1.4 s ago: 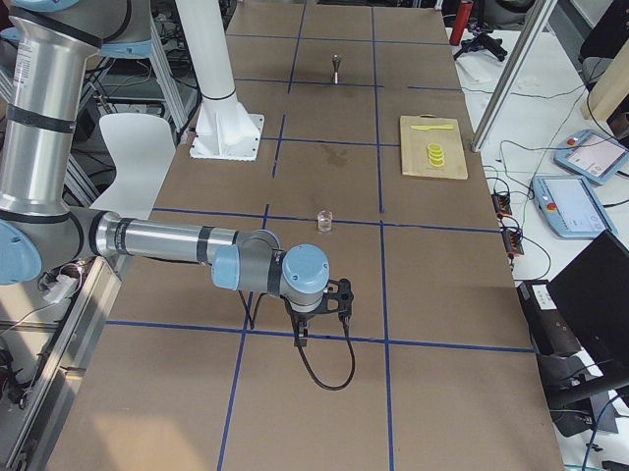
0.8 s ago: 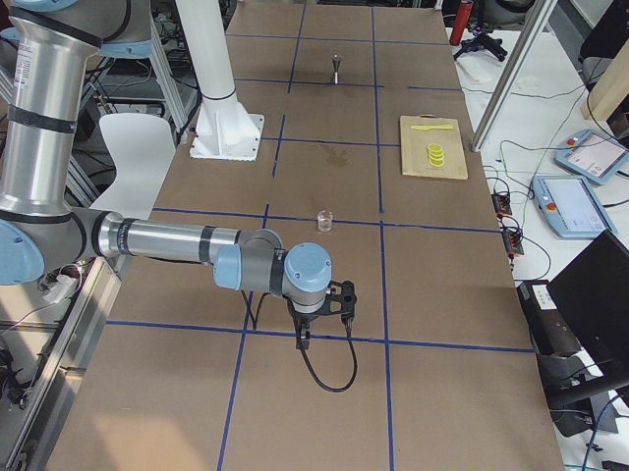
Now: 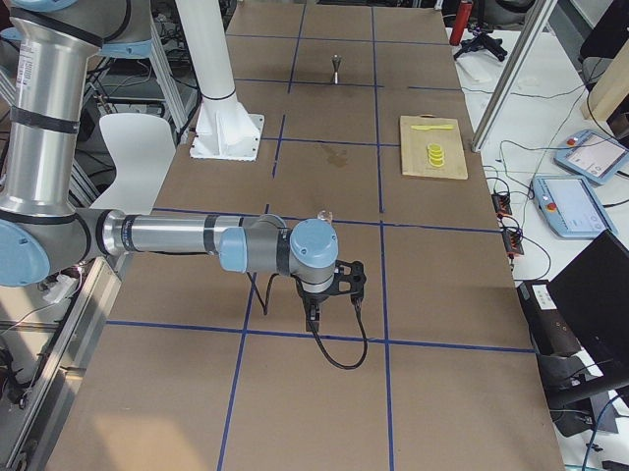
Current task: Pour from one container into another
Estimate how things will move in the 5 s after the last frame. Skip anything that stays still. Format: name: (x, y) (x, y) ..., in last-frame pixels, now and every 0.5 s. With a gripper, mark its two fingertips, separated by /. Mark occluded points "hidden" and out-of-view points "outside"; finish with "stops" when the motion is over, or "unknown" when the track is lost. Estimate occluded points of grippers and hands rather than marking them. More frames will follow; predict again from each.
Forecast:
robot's right gripper: (315, 288)/(313, 323) (317, 288)/(314, 322) (325, 286)/(321, 320) (334, 299)/(332, 334) (348, 299)/(347, 333) (348, 298)/(347, 333) (347, 296)/(346, 330) (345, 296)/(344, 330) stops

